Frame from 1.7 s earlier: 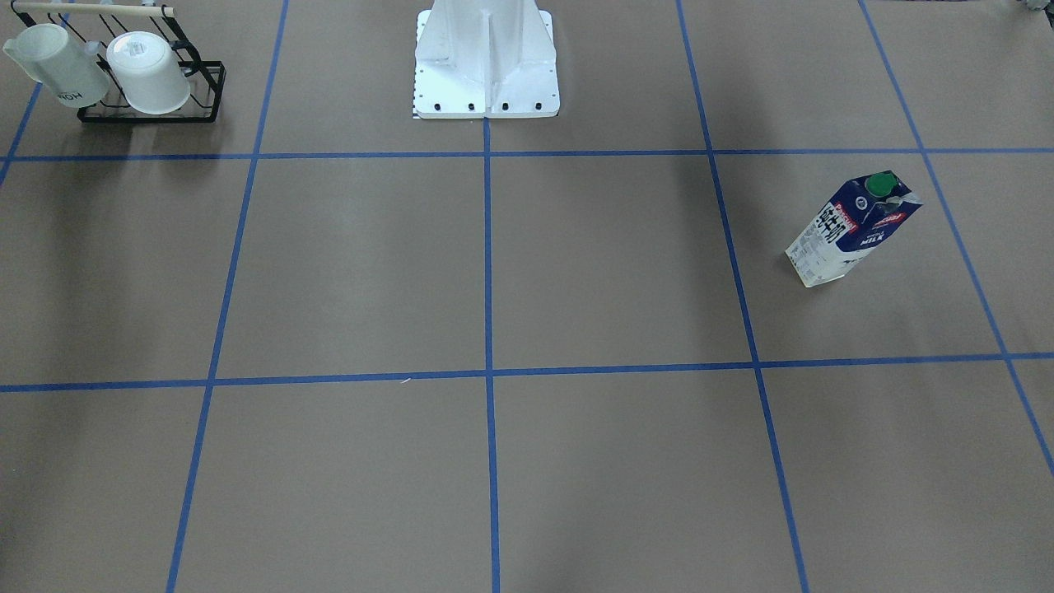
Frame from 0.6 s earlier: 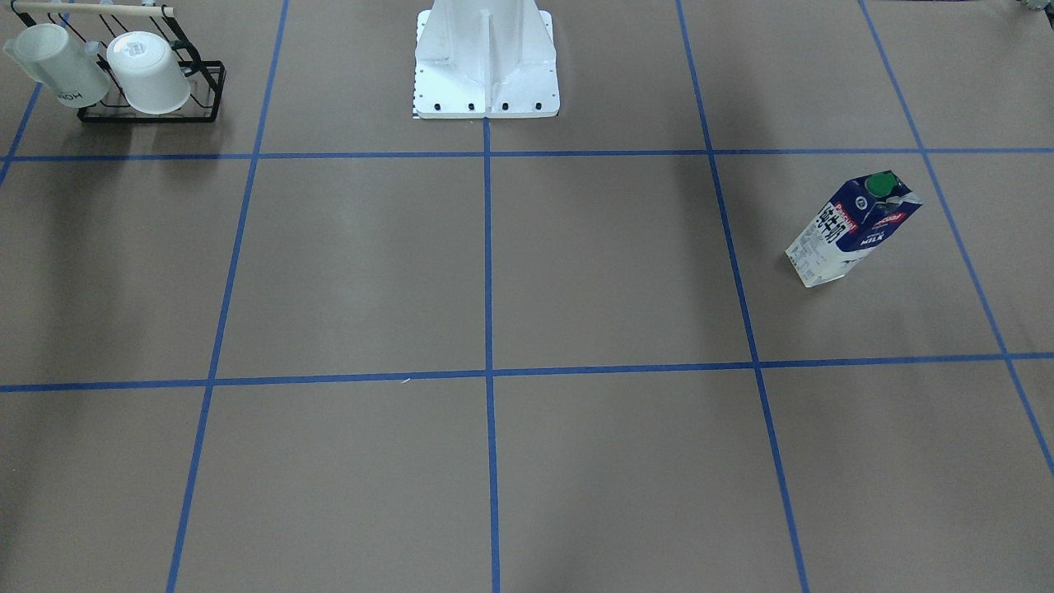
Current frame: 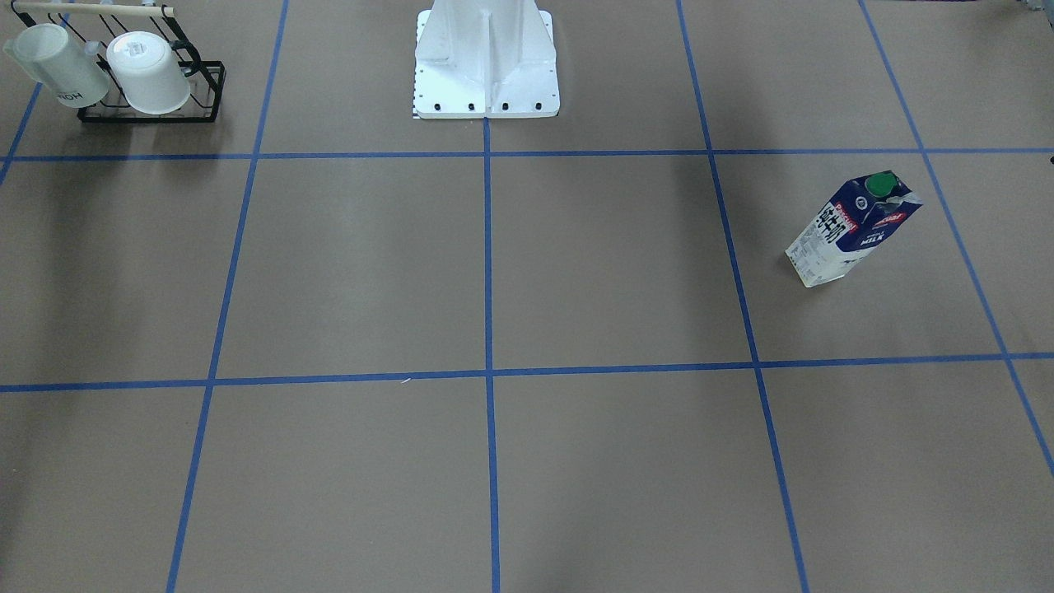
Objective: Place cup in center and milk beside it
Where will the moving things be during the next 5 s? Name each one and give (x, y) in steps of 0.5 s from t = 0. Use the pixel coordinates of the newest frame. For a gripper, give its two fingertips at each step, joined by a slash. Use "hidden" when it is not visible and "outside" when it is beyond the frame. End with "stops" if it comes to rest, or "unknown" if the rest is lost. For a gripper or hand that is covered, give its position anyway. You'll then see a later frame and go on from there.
robot's right gripper: outside outside outside outside outside outside outside outside outside outside (26, 341)/(22, 342)

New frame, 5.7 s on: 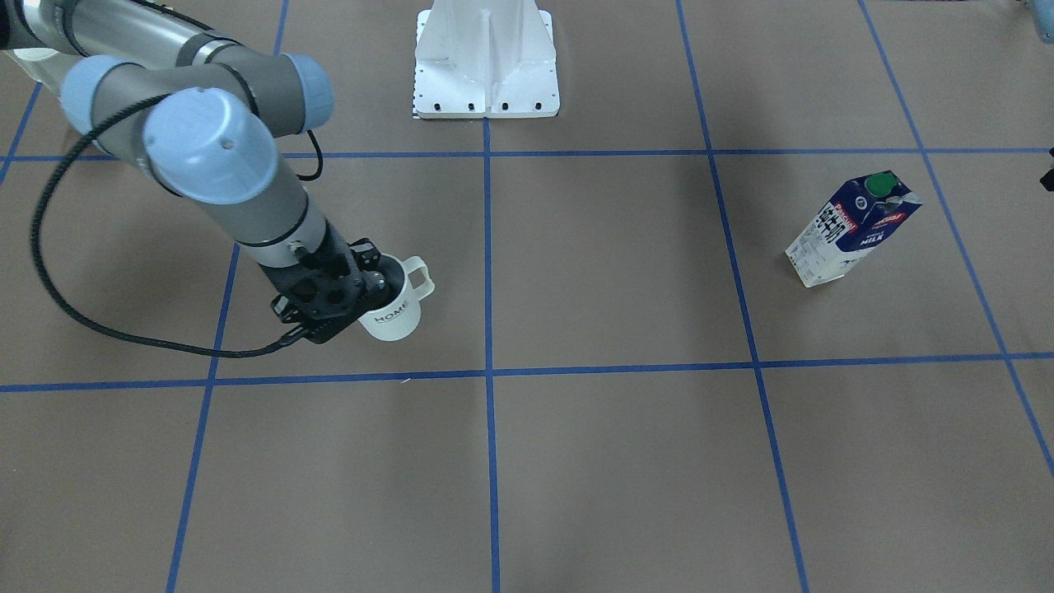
white cup with handle: (390, 300) (432, 311) (473, 323) (484, 331) (484, 337) stops
robot's left gripper: outside/(1049, 187) outside/(1050, 193) outside/(1050, 194) outside/(1051, 195) outside/(1052, 197) outside/(1017, 219) (956, 195)/(905, 205) (927, 184)/(876, 195) (920, 188)/(869, 200) (918, 194)/(867, 206) (906, 202)/(855, 215)
robot's right gripper: (352, 312)/(349, 315) (434, 321)/(431, 323) (462, 341)/(460, 343) (465, 347)/(462, 349) (479, 337)/(453, 359) (445, 341)/(386, 385) (328, 338)/(261, 378) (293, 333)/(226, 371) (282, 336)/(214, 373) stops

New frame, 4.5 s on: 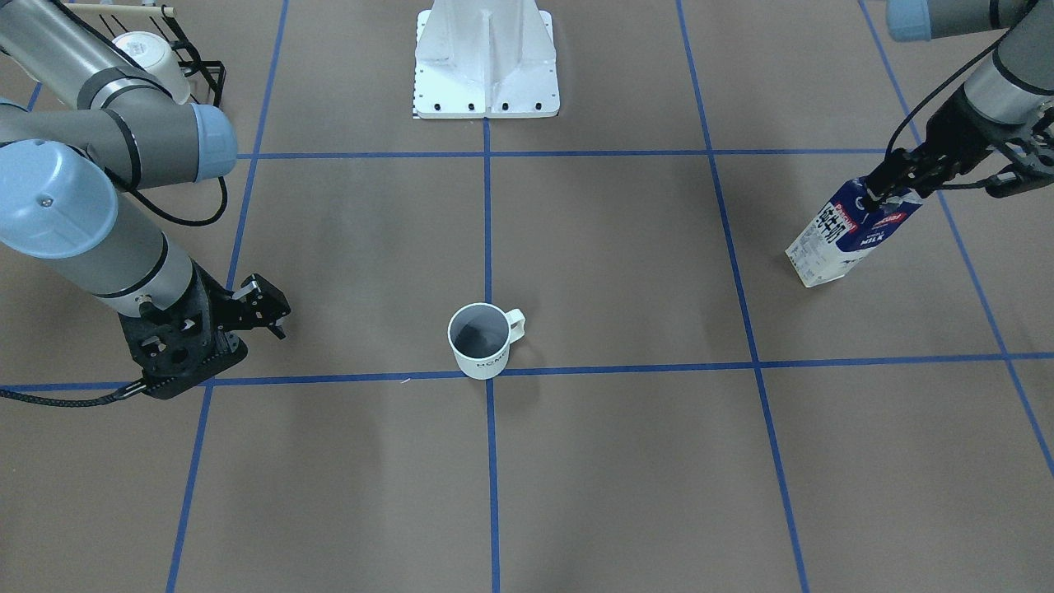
blue and white milk carton: (851, 227) (851, 227) (851, 227) (834, 237) (795, 258) (714, 294) (617, 336) (538, 369) stops
robot's left gripper: (918, 195)/(867, 207) (905, 202)/(854, 215) (898, 205)/(846, 217) (886, 211)/(850, 219) (848, 225)/(812, 232) (700, 310)/(655, 311) (584, 363)/(539, 358) (565, 360)/(519, 355) (590, 353)/(516, 345) (751, 267)/(676, 259) (989, 217)/(912, 205)
robot's right gripper: (279, 336)/(211, 372) (280, 335)/(211, 371) (282, 334)/(214, 370) (283, 333)/(215, 369) (256, 316)/(186, 351) (131, 289)/(54, 315) (73, 282)/outside (70, 283)/outside (70, 282)/outside (42, 280)/outside outside

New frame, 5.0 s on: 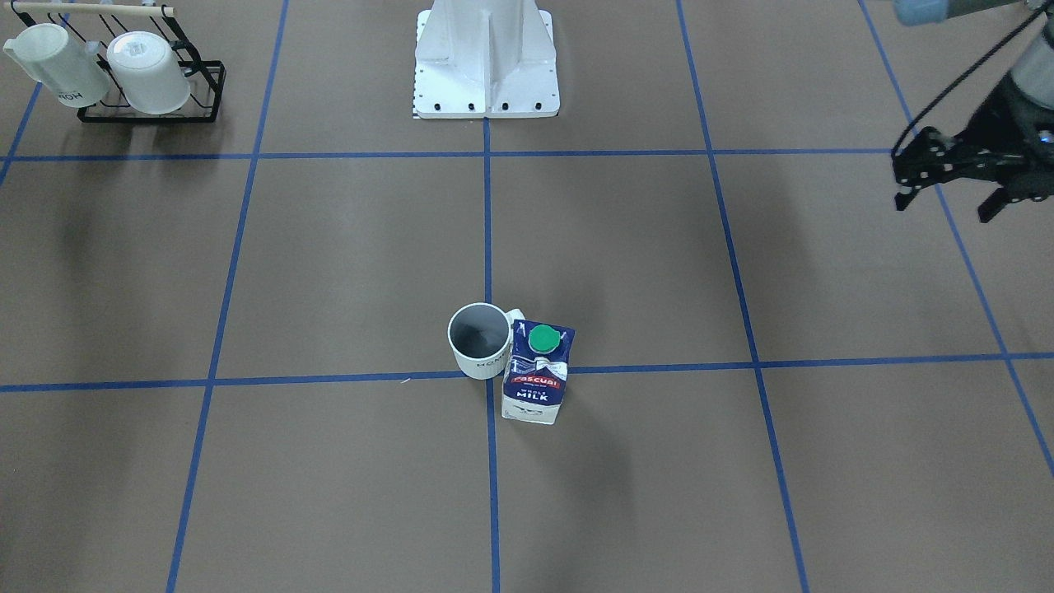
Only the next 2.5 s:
robot's left gripper: (974, 218)/(897, 207) outside/(996, 200) outside/(1001, 205) stops

